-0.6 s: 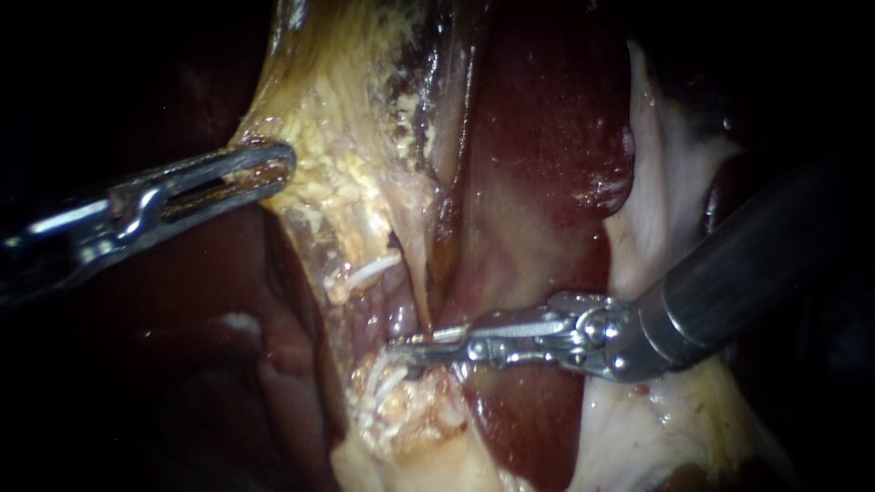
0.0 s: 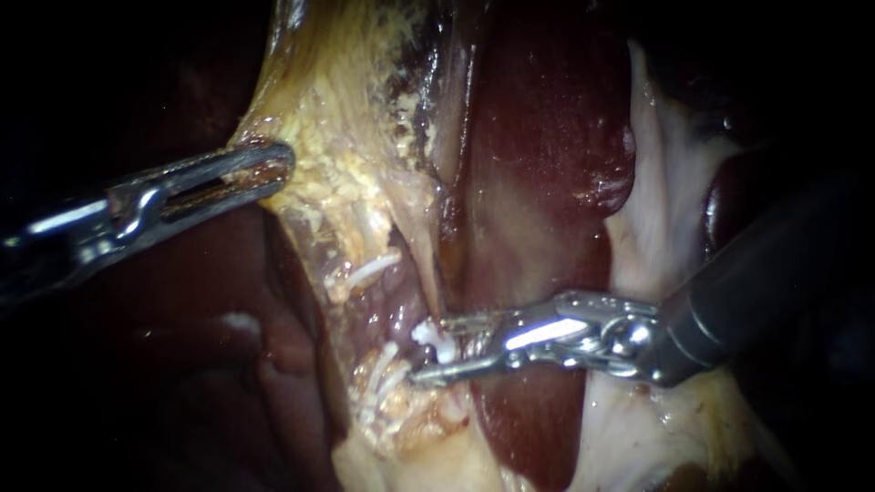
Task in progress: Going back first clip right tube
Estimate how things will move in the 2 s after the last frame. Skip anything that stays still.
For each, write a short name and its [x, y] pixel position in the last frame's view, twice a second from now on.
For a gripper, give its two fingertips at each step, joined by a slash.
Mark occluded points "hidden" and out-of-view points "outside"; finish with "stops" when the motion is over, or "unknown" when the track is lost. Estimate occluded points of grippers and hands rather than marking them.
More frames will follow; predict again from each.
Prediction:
yellowish gallbladder tissue: [362, 137] [362, 137] [362, 137] [368, 140] [389, 146]
left gripper: [291, 159]/[286, 178] [289, 159]/[283, 178] [288, 160]/[283, 179] [299, 164]/[293, 184] [345, 170]/[339, 189]
right gripper: [425, 324]/[410, 377] [467, 297]/[462, 369] [499, 276]/[503, 355] [516, 249]/[520, 337] [517, 241]/[521, 332]

